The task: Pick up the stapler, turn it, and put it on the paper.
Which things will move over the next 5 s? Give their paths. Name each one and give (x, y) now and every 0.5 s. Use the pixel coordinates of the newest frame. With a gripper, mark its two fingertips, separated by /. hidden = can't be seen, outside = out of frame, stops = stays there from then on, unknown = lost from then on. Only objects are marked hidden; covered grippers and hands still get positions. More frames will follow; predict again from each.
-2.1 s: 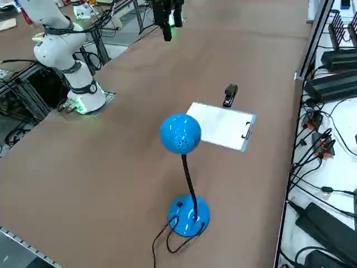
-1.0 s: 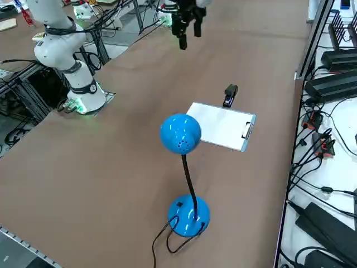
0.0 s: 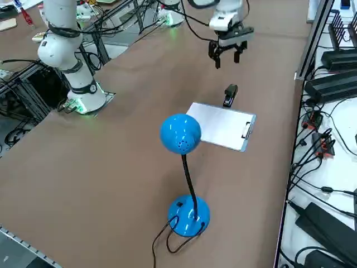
black stapler: (230, 95) (230, 95) (230, 95) (230, 95) (230, 95) (230, 95) (230, 95) (230, 93) (231, 84) (231, 74) (225, 84)
gripper: (218, 68)/(237, 63) (225, 74)/(245, 74) (226, 79)/(245, 81) (225, 84)/(243, 87) (225, 86)/(243, 89) (225, 87)/(242, 90) (225, 89)/(241, 92) (226, 92)/(238, 94) (228, 92)/(236, 92) (227, 72)/(236, 71) (217, 78)/(224, 75)

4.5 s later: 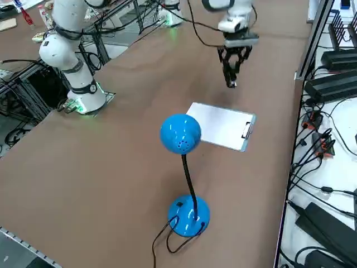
black stapler: (231, 74) (225, 84) (220, 95) (215, 104) (214, 109) (214, 115) (213, 117) stops
gripper: (227, 72)/(236, 71) (217, 78)/(224, 75) (216, 94)/(220, 89) (217, 105)/(221, 99) (216, 114)/(219, 108) (216, 117)/(219, 112) (215, 118)/(218, 112) (214, 119)/(217, 113) (214, 119)/(217, 113) (213, 115)/(218, 102) (208, 88)/(214, 74)

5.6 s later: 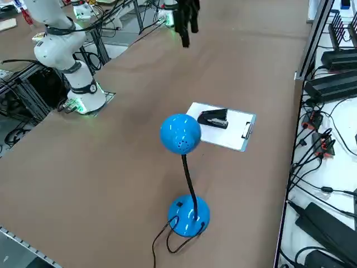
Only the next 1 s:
gripper: (186, 47)/(195, 34) (164, 34)/(175, 21) (159, 35)/(171, 23)

